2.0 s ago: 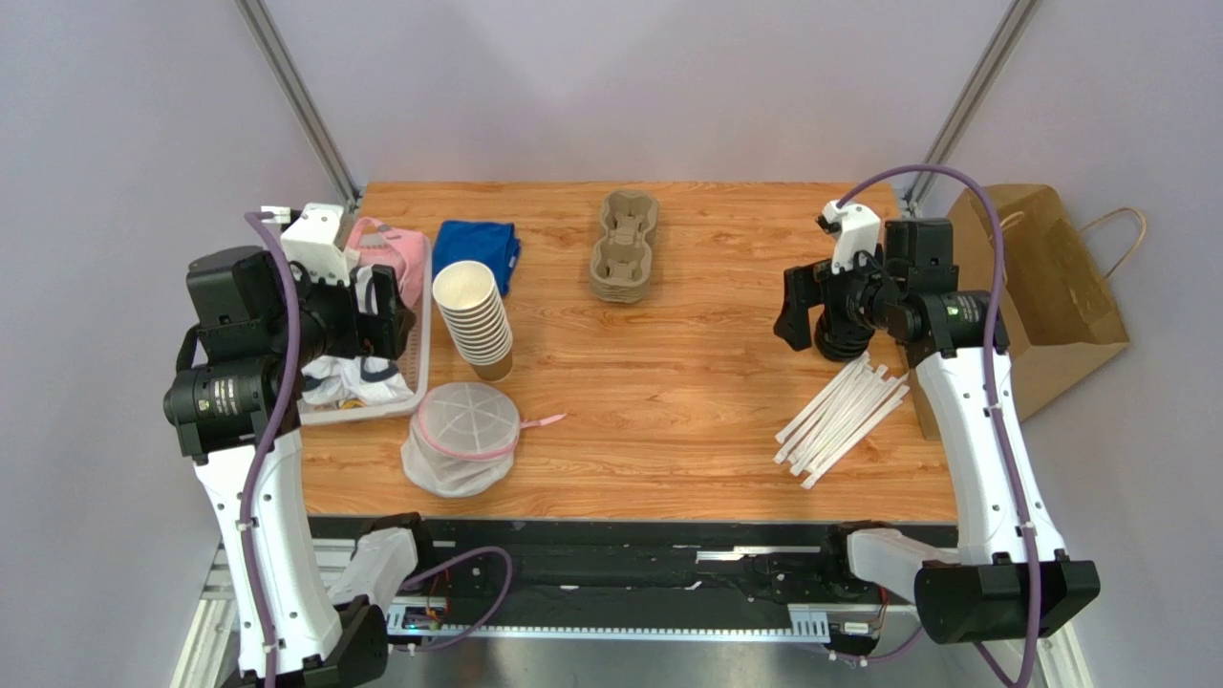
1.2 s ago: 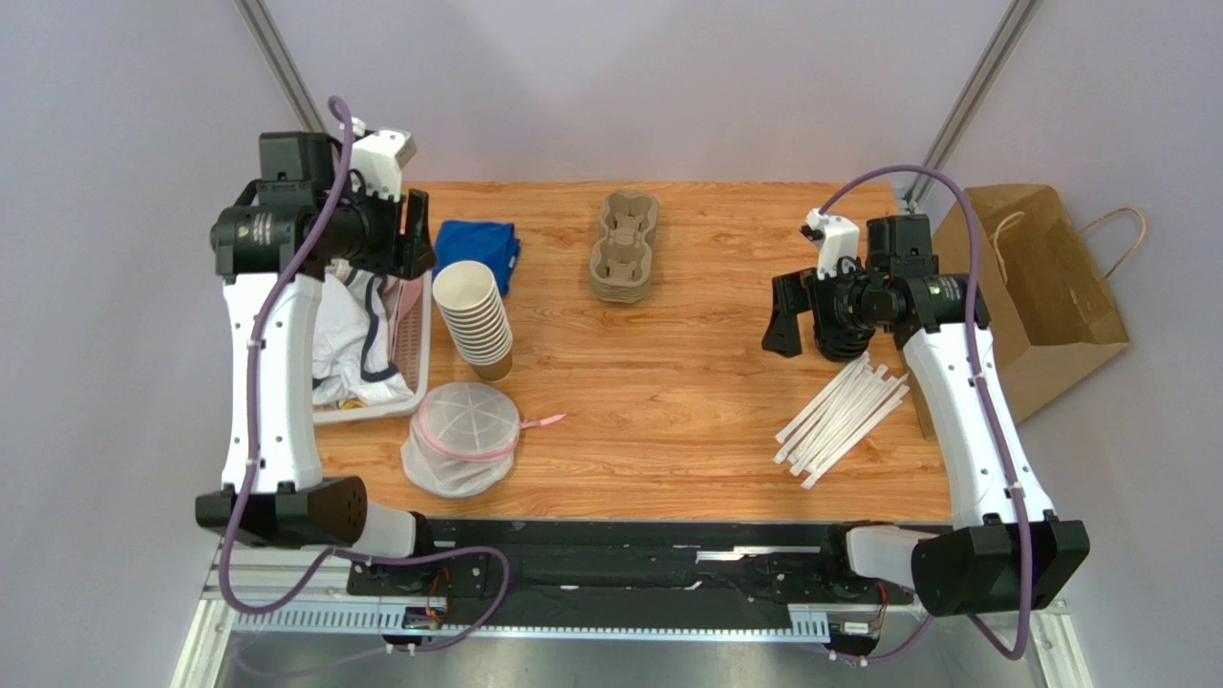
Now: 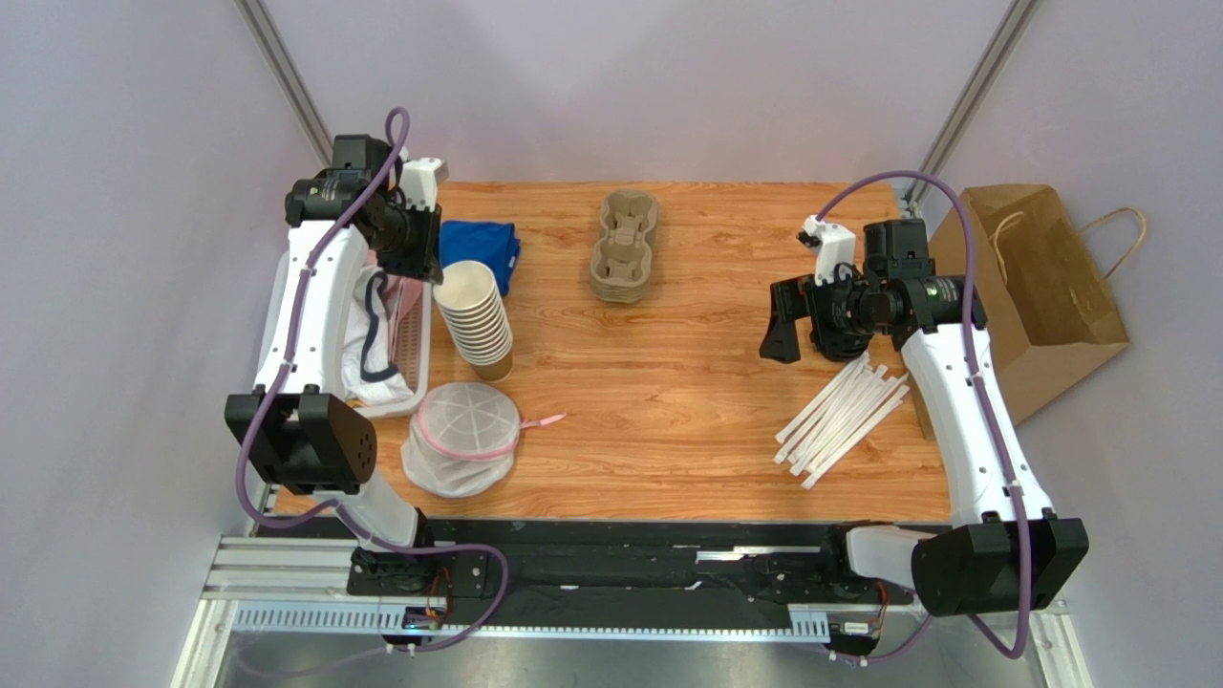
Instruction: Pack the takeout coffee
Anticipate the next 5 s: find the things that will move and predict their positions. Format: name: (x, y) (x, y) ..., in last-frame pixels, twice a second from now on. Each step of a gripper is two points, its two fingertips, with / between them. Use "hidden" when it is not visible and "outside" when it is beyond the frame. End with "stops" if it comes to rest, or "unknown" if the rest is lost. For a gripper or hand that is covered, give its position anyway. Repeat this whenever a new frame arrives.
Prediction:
paper coffee cup: (468, 296) (466, 289) (462, 257) (518, 243) (624, 404) (652, 412) stops
robot's left gripper: (438, 278)/(442, 279) (439, 269)/(439, 269) (434, 236)/(434, 236) (498, 209)/(498, 209) (622, 376)/(622, 376) (651, 386)/(651, 386) (649, 382)/(655, 397) (644, 321)/(655, 357) (619, 339)/(632, 372) stops
robot's right gripper: (762, 352)/(811, 338) (763, 354)/(811, 340) (763, 354)/(811, 340) (764, 343)/(814, 329) (769, 345)/(821, 331) (768, 347)/(819, 334) (768, 347)/(818, 334) (806, 322)/(859, 309) (820, 310)/(849, 303) (816, 320)/(839, 315) (819, 331)/(837, 327)

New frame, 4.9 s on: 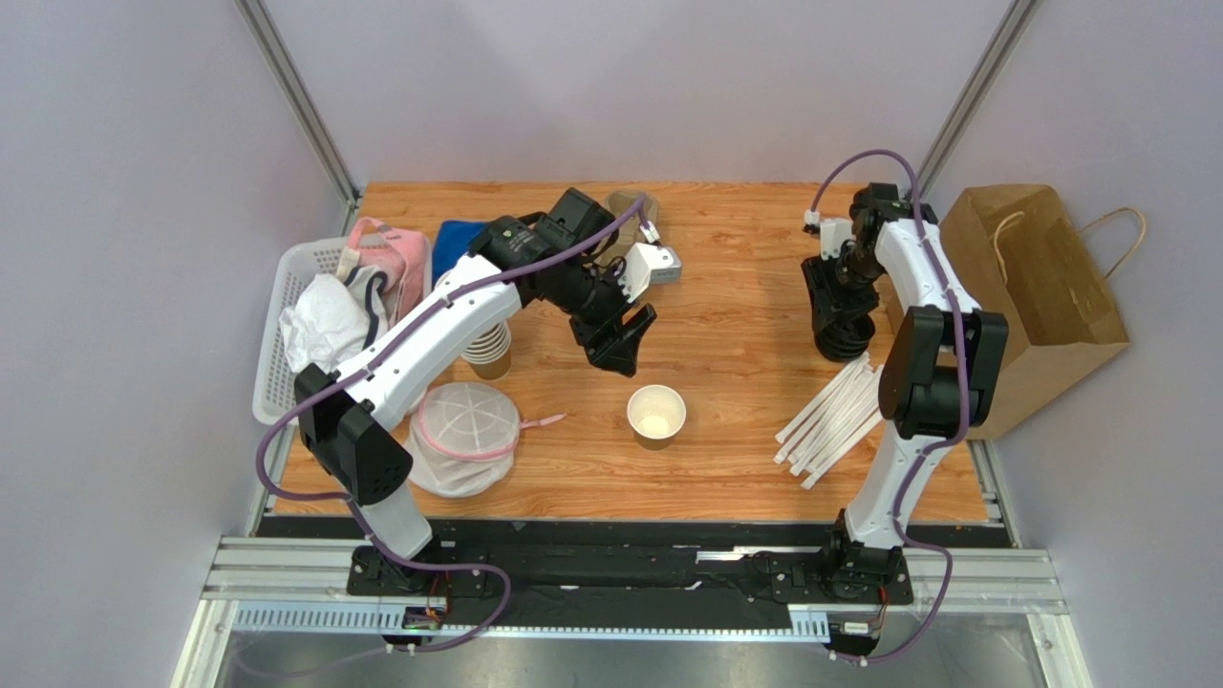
robot's left gripper: (622, 345)/(635, 374) (622, 348)/(635, 377) (621, 349)/(634, 377) (660, 313)/(688, 339) (766, 317)/(789, 314) (798, 326)/(811, 318) (811, 330)/(824, 323) (810, 334)/(823, 328) (814, 328)/(828, 323) (810, 336)/(823, 330) (802, 328)/(819, 322)
robot's right gripper: (817, 330)/(839, 325) (831, 331)/(833, 330) (836, 318)/(837, 318) (836, 318)/(837, 318) (833, 319)/(834, 319) (833, 320)/(834, 320) (833, 322)/(833, 322) (833, 320)/(834, 320) (835, 322)/(835, 322) (834, 319)/(835, 319) (838, 300)/(840, 300)

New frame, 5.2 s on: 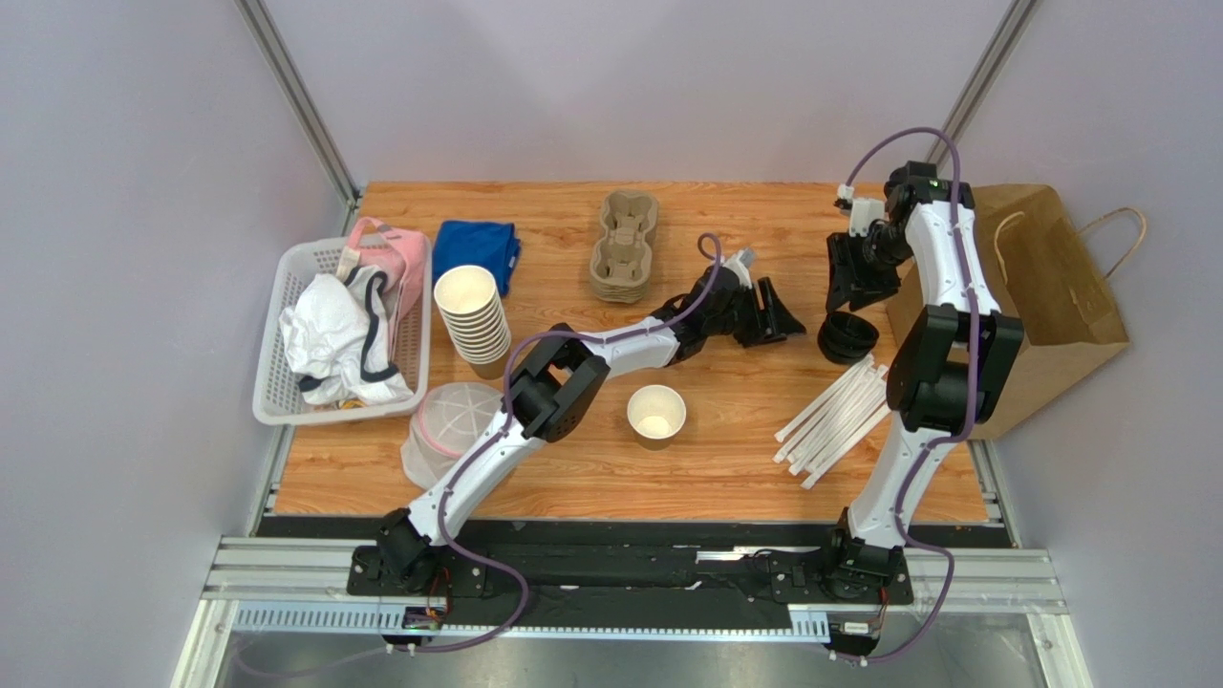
black cup lid: (848, 334) (850, 334) (852, 333) (854, 321) (849, 253) (771, 274) (677, 371) (654, 410) (652, 421) (654, 394) (658, 359)
robot's left gripper: (787, 336)/(806, 330) (783, 335)/(802, 328) (780, 337)/(799, 329) (776, 335)/(796, 327) (755, 310)/(790, 306) (627, 249)/(655, 313) (615, 369)/(612, 436) (628, 374)/(622, 434) (647, 428)/(643, 440) (649, 377)/(649, 388) (658, 366)/(658, 369)
robot's right gripper: (831, 309)/(852, 308) (822, 326)/(843, 323) (834, 333)/(836, 332) (835, 316)/(836, 316) (828, 255)/(829, 255) (766, 275)/(767, 275) (674, 389)/(673, 388) (653, 436)/(653, 435) (652, 436)/(652, 435) (694, 337)/(706, 308) (704, 341)/(718, 305)

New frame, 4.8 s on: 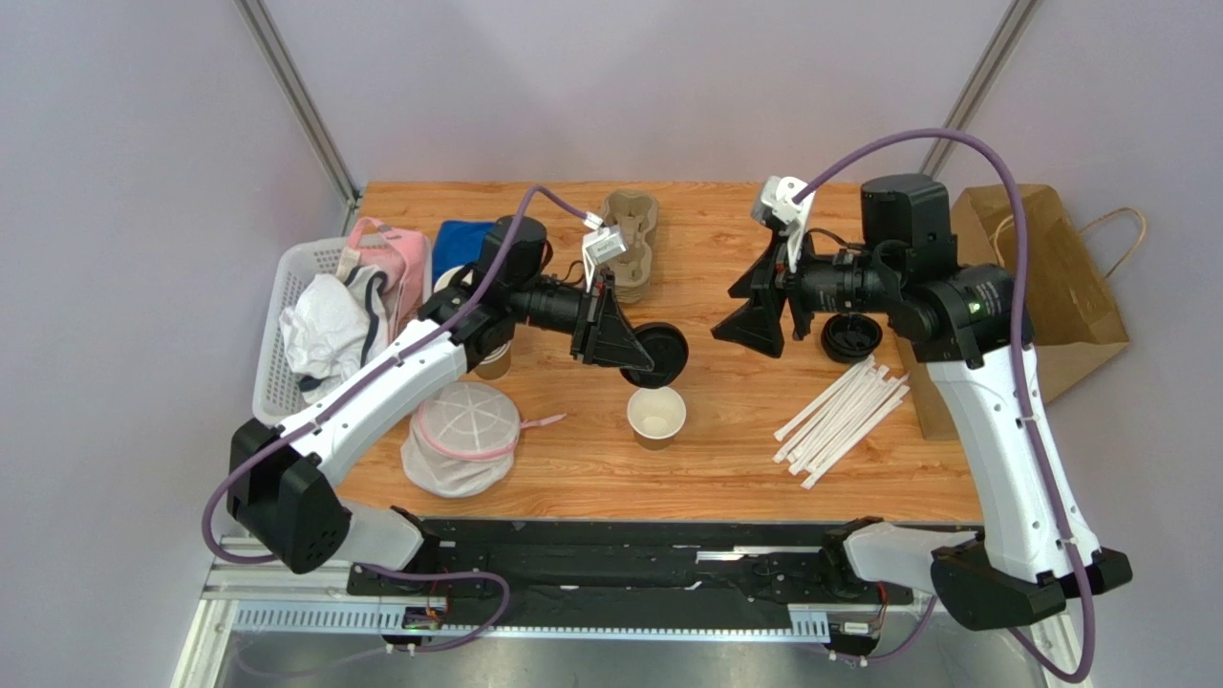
black cup lid: (655, 354) (662, 368) (663, 367) (661, 362) (660, 334) (650, 248) (618, 178) (609, 164) (615, 166) (617, 169) (618, 182)
robot's left gripper: (653, 360)/(654, 365) (660, 373)/(659, 374) (663, 369)/(662, 370) (663, 368)/(663, 369) (662, 363)/(662, 364) (656, 261)/(659, 261) (621, 173)/(629, 175) (611, 166)/(620, 168) (623, 171)/(632, 173) (625, 176)/(633, 177) (615, 196)/(636, 198)
robot's right gripper: (713, 331)/(729, 293) (686, 349)/(695, 319) (678, 355)/(684, 332) (674, 354)/(678, 341) (675, 354)/(684, 327) (750, 236)/(776, 232) (683, 209)/(689, 226) (636, 178)/(637, 194) (633, 179)/(633, 190) (633, 183)/(633, 190) (634, 193)/(634, 194)

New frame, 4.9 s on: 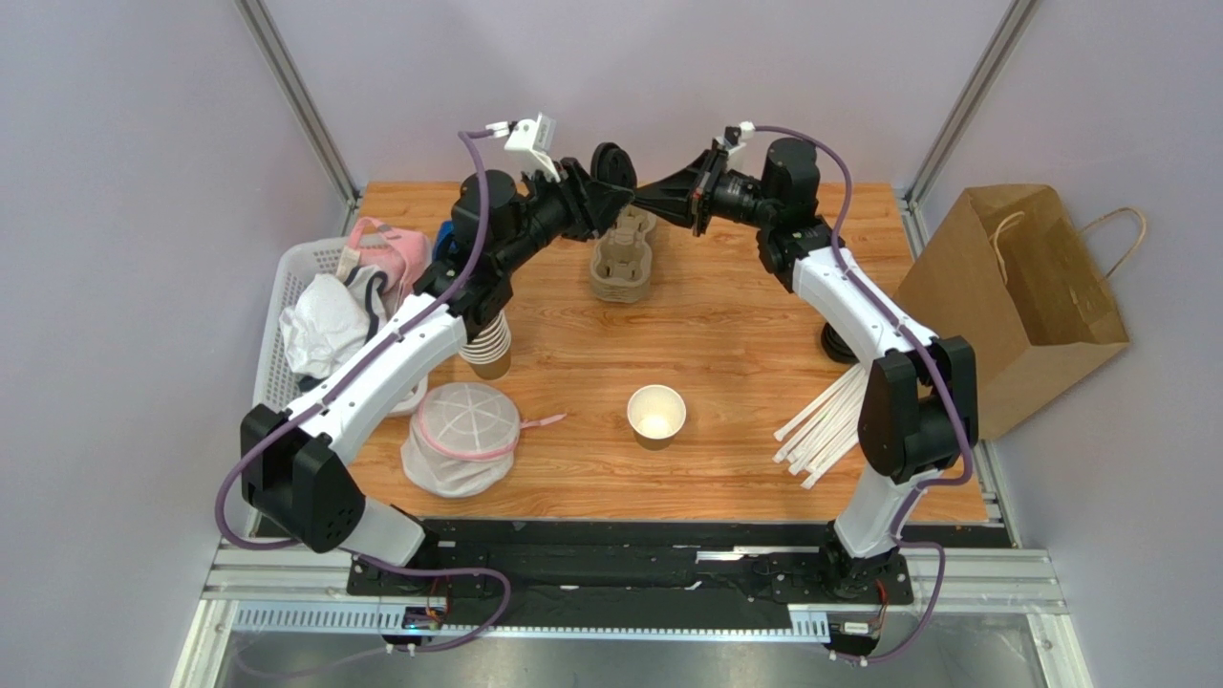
black cup lid: (611, 178) (675, 218) (680, 342) (669, 395) (657, 398) (655, 405) stops
robot's left gripper: (617, 191)/(634, 193) (567, 223)/(611, 236) (562, 293)/(601, 319) (569, 343)/(597, 373) (565, 354)/(592, 388) stops
robot's right gripper: (633, 192)/(633, 193) (696, 213)/(697, 214) (716, 341)/(717, 341) (689, 376)/(689, 375) (670, 384)/(671, 383) (673, 386)/(673, 385) (671, 384)/(671, 384) (670, 385)/(671, 384) (672, 389)/(672, 388) (670, 391)/(673, 387) (660, 388)/(674, 372)

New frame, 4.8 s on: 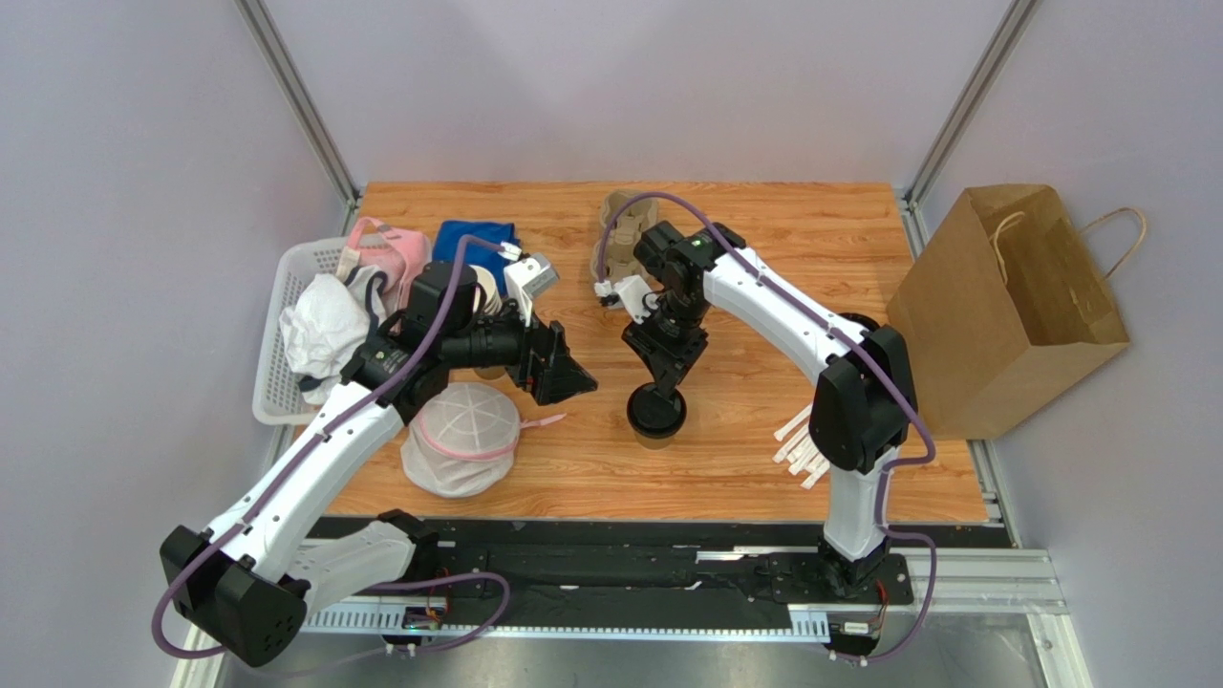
robot's left gripper: (569, 351)/(596, 382) (580, 342)/(602, 375) (654, 412)/(654, 412) (666, 419)/(666, 419) (661, 418)/(661, 418) (658, 417)/(658, 417) (655, 417)/(655, 417) (652, 413)/(652, 413) (654, 413)/(654, 413) (659, 427)/(659, 427) (658, 434)/(658, 434)
robot's right gripper: (665, 394)/(676, 382) (682, 346)/(694, 335) (675, 408)/(675, 408) (666, 411)/(666, 412) (665, 420)/(665, 420) (664, 418)/(665, 419) (664, 418)/(664, 418) (661, 419)/(661, 420) (658, 394)/(658, 394) stops

